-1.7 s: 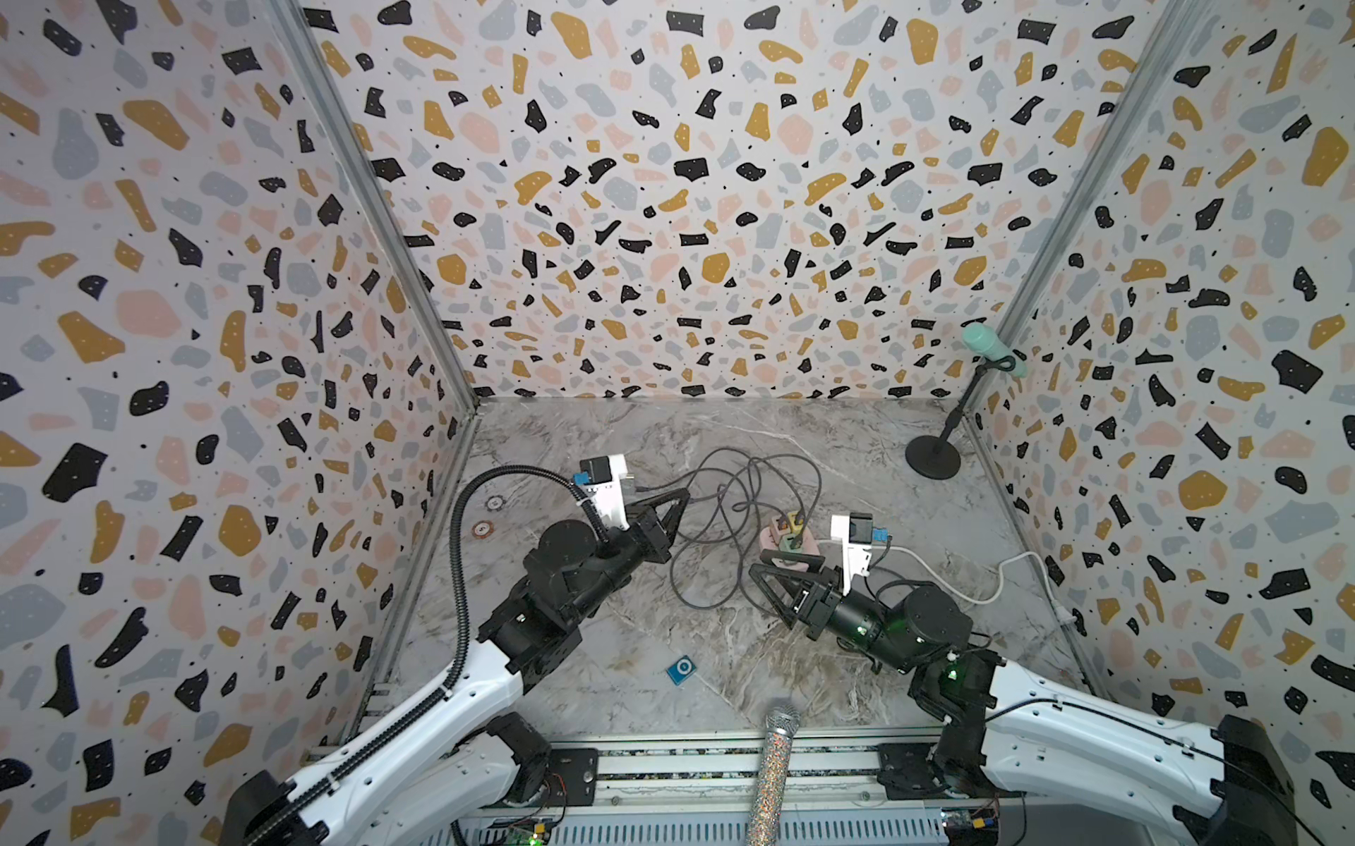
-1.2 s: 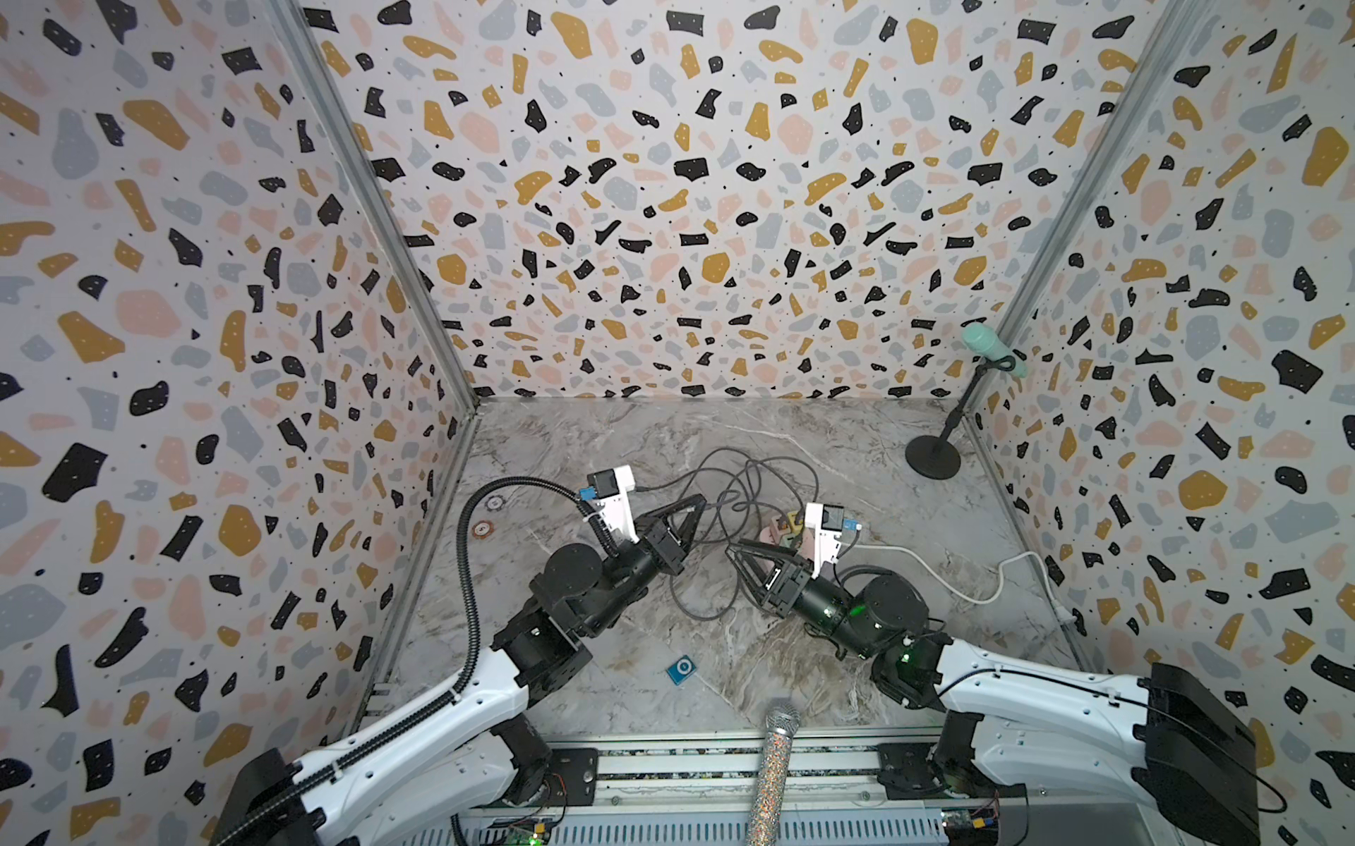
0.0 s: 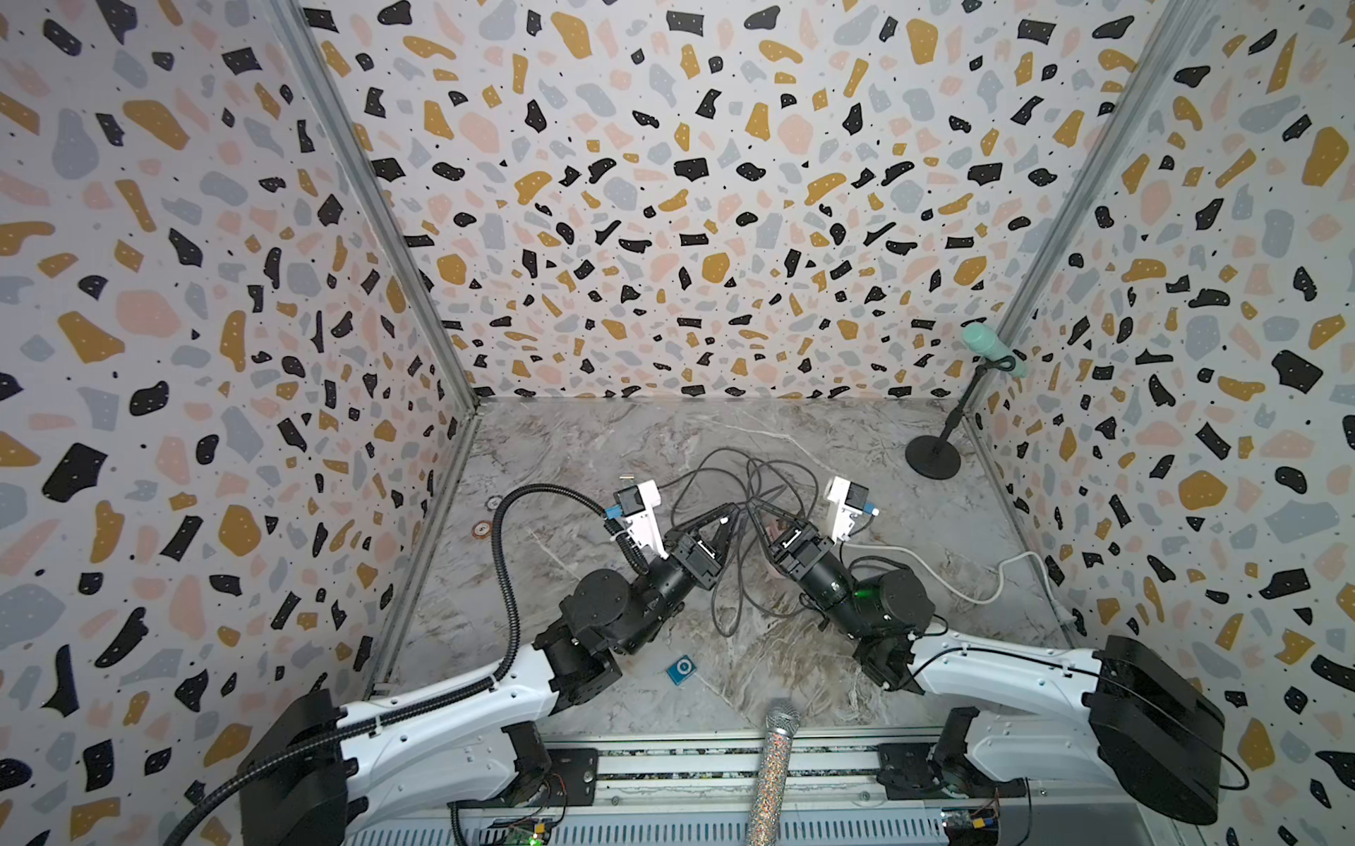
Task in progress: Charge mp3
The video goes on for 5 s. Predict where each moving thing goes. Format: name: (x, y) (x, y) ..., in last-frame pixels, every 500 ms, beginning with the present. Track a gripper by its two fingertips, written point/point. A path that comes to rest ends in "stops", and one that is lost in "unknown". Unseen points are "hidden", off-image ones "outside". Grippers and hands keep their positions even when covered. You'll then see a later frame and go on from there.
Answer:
left gripper: (735, 503)/(739, 510) (736, 513)/(740, 520) (739, 521)/(742, 528) (739, 526)/(741, 533) (738, 529)/(740, 535) (737, 529)/(739, 536) (738, 530)/(740, 538) (740, 538)/(740, 548) (741, 553)/(739, 565) stops
right gripper: (760, 501)/(752, 510) (765, 499)/(756, 505) (753, 499)/(745, 505) (741, 502)/(735, 508) (737, 504)/(733, 511) (738, 506)/(734, 513) (740, 508)/(737, 515) (745, 518)/(741, 528) (752, 536)/(746, 553) (755, 542)/(747, 556) (757, 549)/(749, 560)

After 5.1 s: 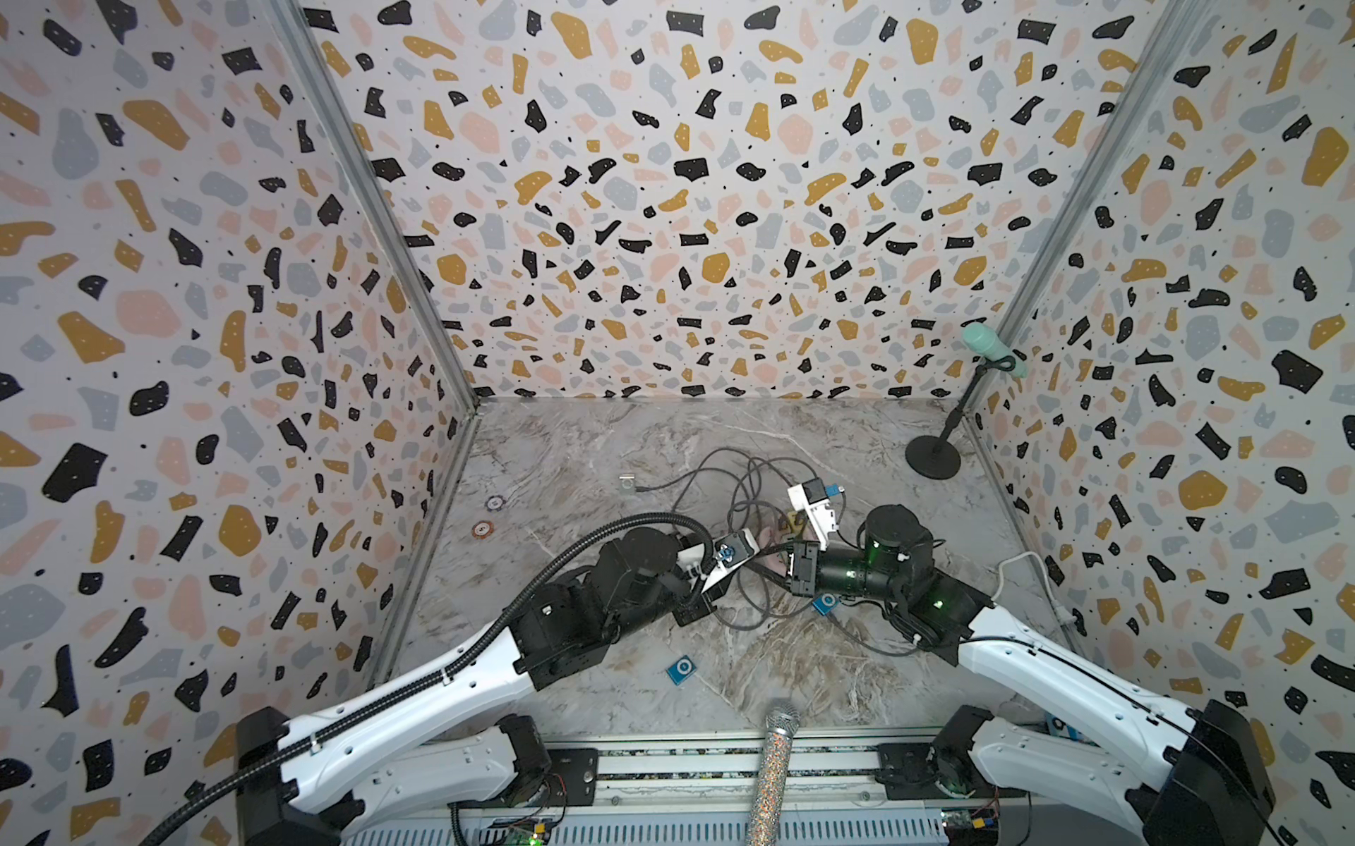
left gripper: (741, 558)/(737, 573) (714, 614)/(704, 637) (711, 649)/(691, 671) (716, 660)/(690, 679) (714, 662)/(686, 681) (710, 660)/(684, 679) (709, 659)/(684, 678) (709, 658)/(684, 677) (708, 658)/(684, 677) (706, 648)/(690, 669) (706, 604)/(700, 625)
right gripper: (758, 550)/(749, 560) (775, 538)/(772, 545) (783, 536)/(784, 542) (786, 538)/(788, 545) (788, 539)/(790, 546) (791, 541)/(793, 549) (793, 545)/(795, 552) (795, 548)/(797, 555) (799, 550)/(801, 556) (802, 549)/(805, 555) (792, 543)/(793, 550)

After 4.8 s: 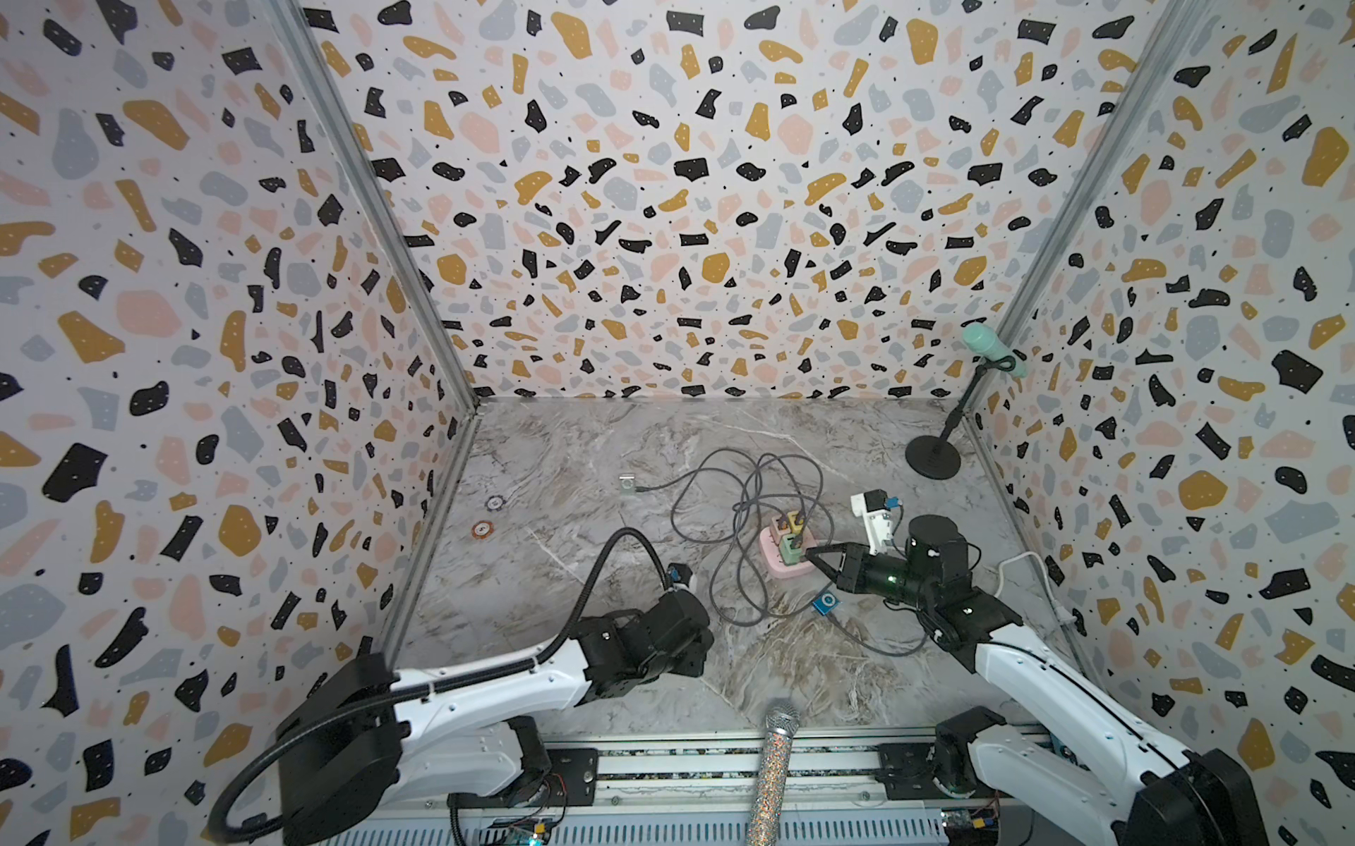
left gripper: (705, 639)/(697, 662) (709, 558)/(704, 577) (714, 511)/(708, 528) (705, 493)/(701, 510) (693, 495)/(690, 510) (682, 497)/(680, 510) (676, 527)/(674, 542) (671, 556)/(669, 575) (688, 613)/(675, 641) (688, 624)/(671, 649) (692, 624)/(675, 649)
right gripper: (805, 548)/(807, 554) (778, 538)/(778, 546) (775, 538)/(775, 544) (781, 529)/(781, 535) (768, 518)/(768, 526) (756, 508)/(756, 516) (753, 510)/(754, 518) (749, 512)/(752, 520) (758, 510)/(760, 518) (760, 512)/(762, 520) (771, 510)/(773, 518)

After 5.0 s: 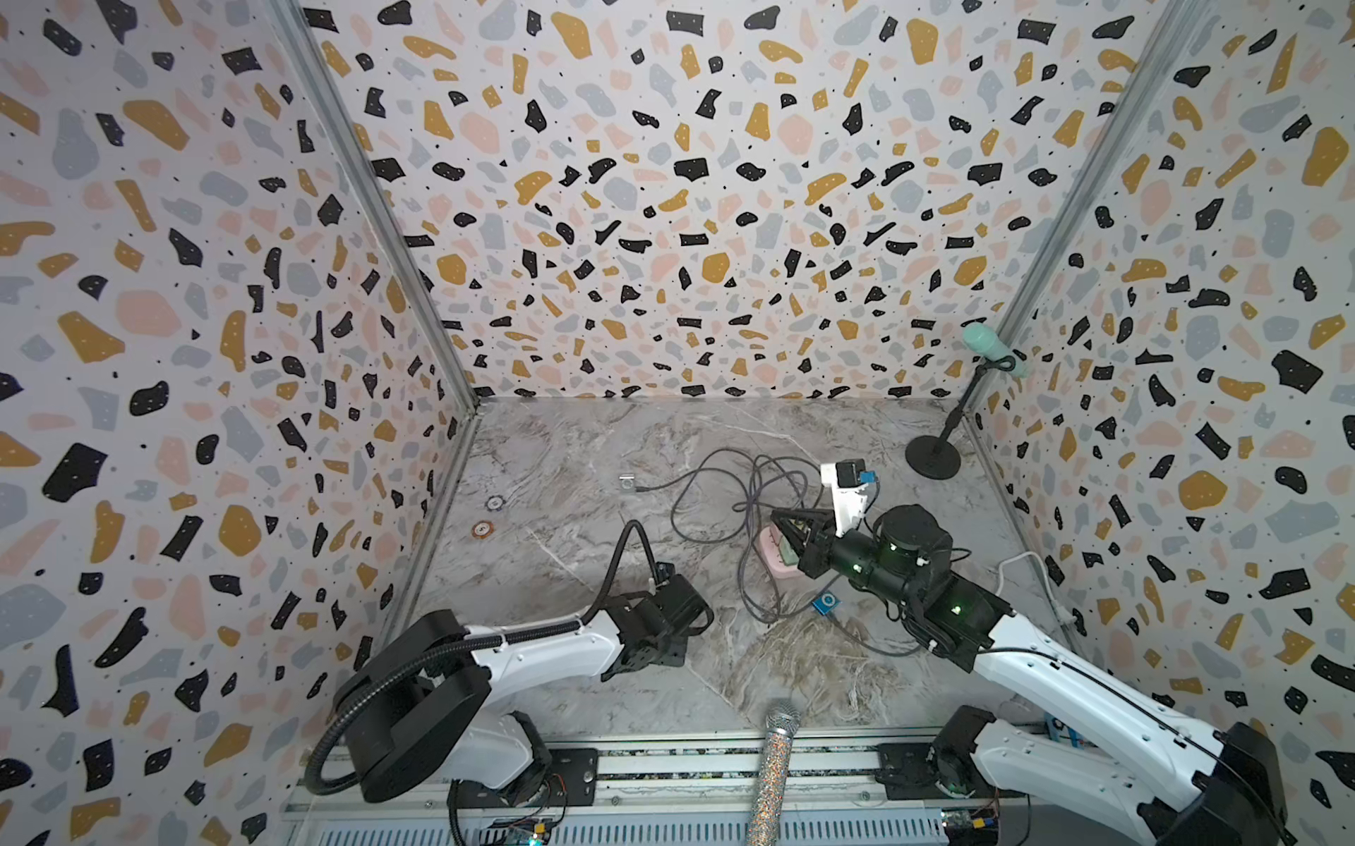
left gripper: (692, 624)/(675, 649) (694, 624)/(675, 647) (694, 624)/(675, 647) (694, 624)/(675, 647) (689, 633)/(674, 655) (683, 643)/(673, 663) (687, 587)/(686, 602) (692, 534)/(695, 552) stops
right gripper: (771, 510)/(773, 518) (785, 512)/(788, 520) (796, 515)/(797, 522) (804, 512)/(804, 521) (805, 515)/(805, 522) (805, 518)/(805, 524) (769, 544)/(769, 552) (732, 555)/(732, 563) (724, 547)/(722, 553) stops

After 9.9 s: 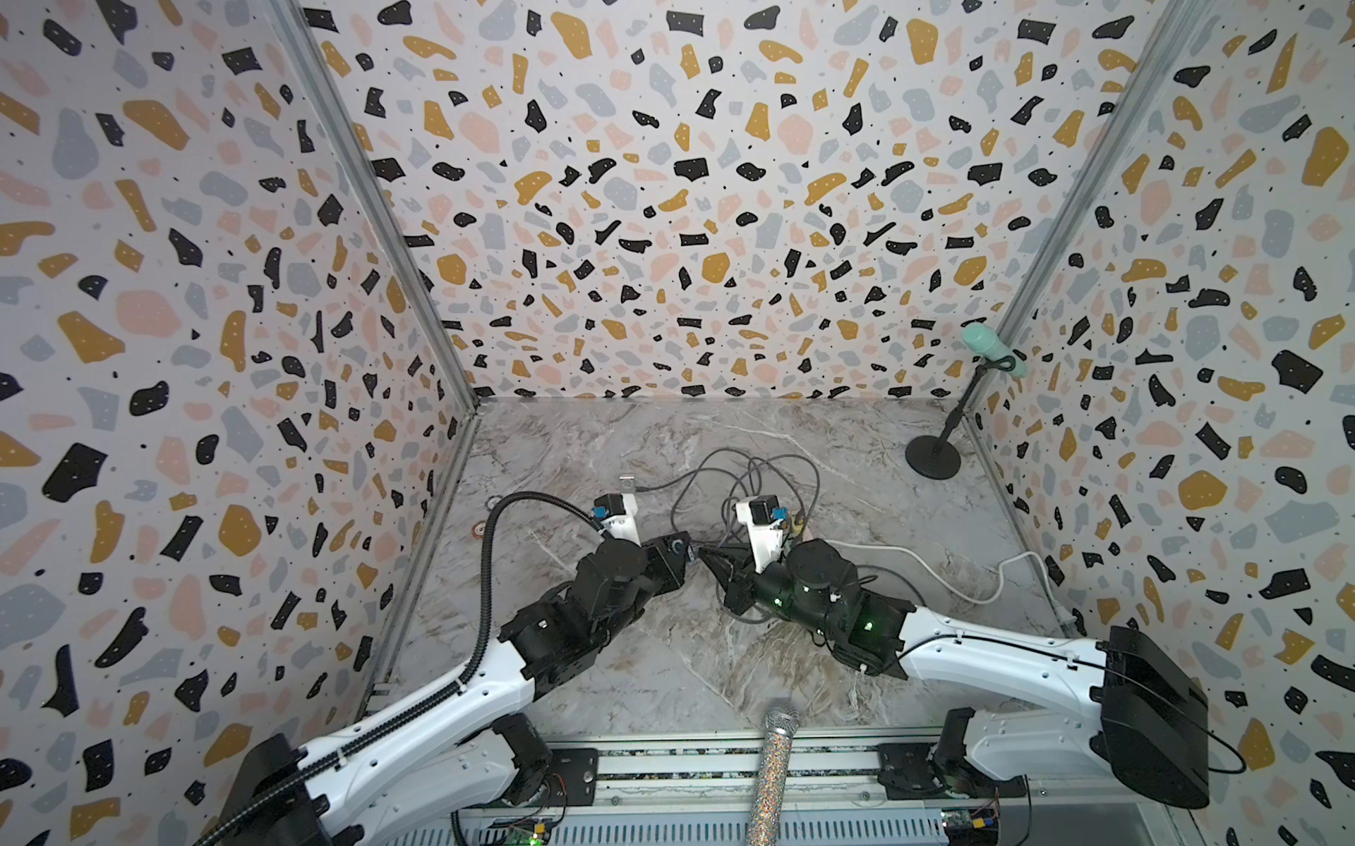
grey charging cable: (747, 533) (747, 533) (747, 533) (747, 533) (749, 533) (746, 531) (731, 531) (697, 529) (665, 526) stops
left gripper: (686, 537)/(688, 554) (688, 537)/(690, 554) (686, 535)/(688, 552) (688, 535)/(690, 552) (692, 533)/(694, 550) (703, 531)/(704, 550) (669, 531)/(668, 550) (596, 508)/(599, 529) (535, 486)/(543, 509) (562, 494)/(570, 516) (586, 501)/(593, 522)
right gripper: (699, 548)/(699, 554) (701, 548)/(699, 554) (699, 546)/(699, 552) (699, 544)/(699, 550) (701, 544)/(701, 552) (713, 567)/(698, 587) (729, 570)/(702, 593) (748, 548)/(722, 569) (766, 522)/(742, 541) (772, 510)/(746, 528) (777, 499)/(749, 516)

